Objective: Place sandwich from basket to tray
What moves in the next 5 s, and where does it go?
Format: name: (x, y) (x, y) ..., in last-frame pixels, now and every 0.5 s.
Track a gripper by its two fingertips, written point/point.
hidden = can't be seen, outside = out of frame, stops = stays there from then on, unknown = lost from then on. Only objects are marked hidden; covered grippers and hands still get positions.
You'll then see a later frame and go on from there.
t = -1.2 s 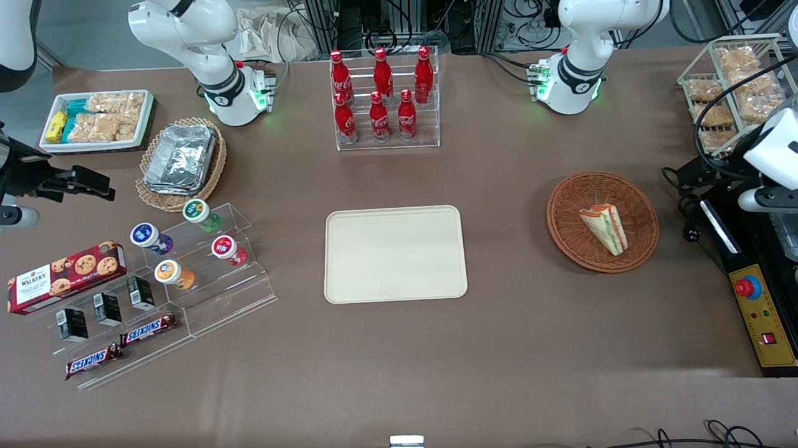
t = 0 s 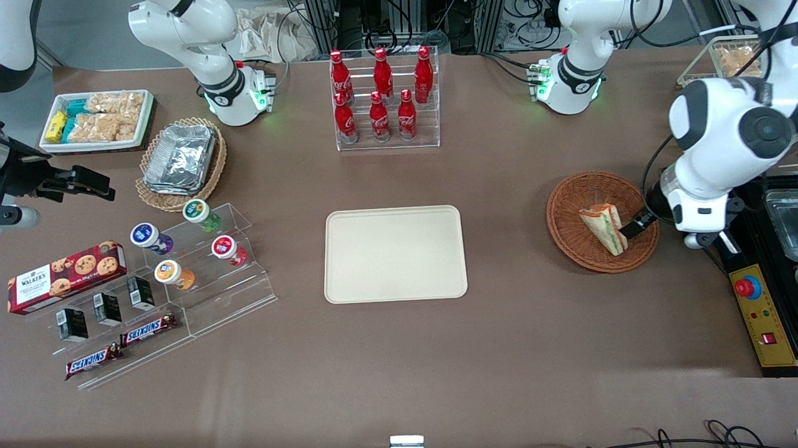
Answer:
wrapped triangular sandwich: (605, 228) (605, 228) (605, 228) (606, 227) (608, 226) (641, 217) (640, 223) (563, 244) (479, 262) (454, 264) (448, 258)
gripper: (625, 233)/(650, 208) (611, 230)/(634, 205) (602, 228)/(622, 204) (595, 232)/(614, 209) (600, 224)/(608, 215) (631, 212)/(637, 207) (654, 209)/(662, 204) (552, 232)/(561, 229) (470, 244)/(478, 242) (447, 251)/(455, 250) (444, 245)/(451, 245)

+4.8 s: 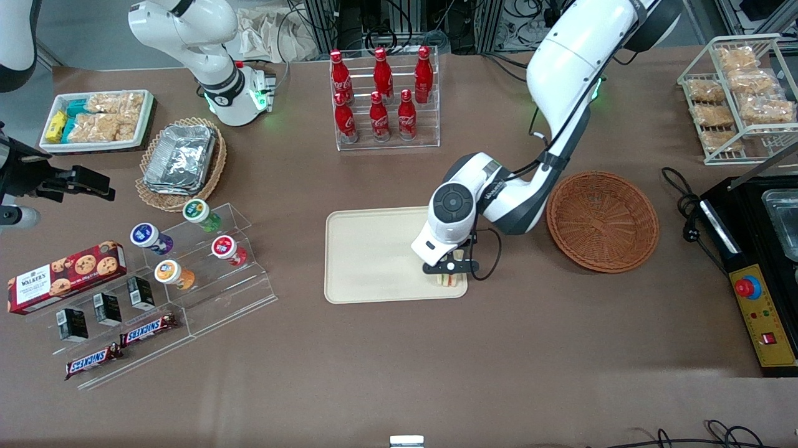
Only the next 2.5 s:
gripper: (445, 248)/(452, 248) (441, 247)/(458, 246) (443, 260)/(479, 253) (523, 255)/(564, 238) (603, 243)/(649, 232) (658, 200)/(708, 199)

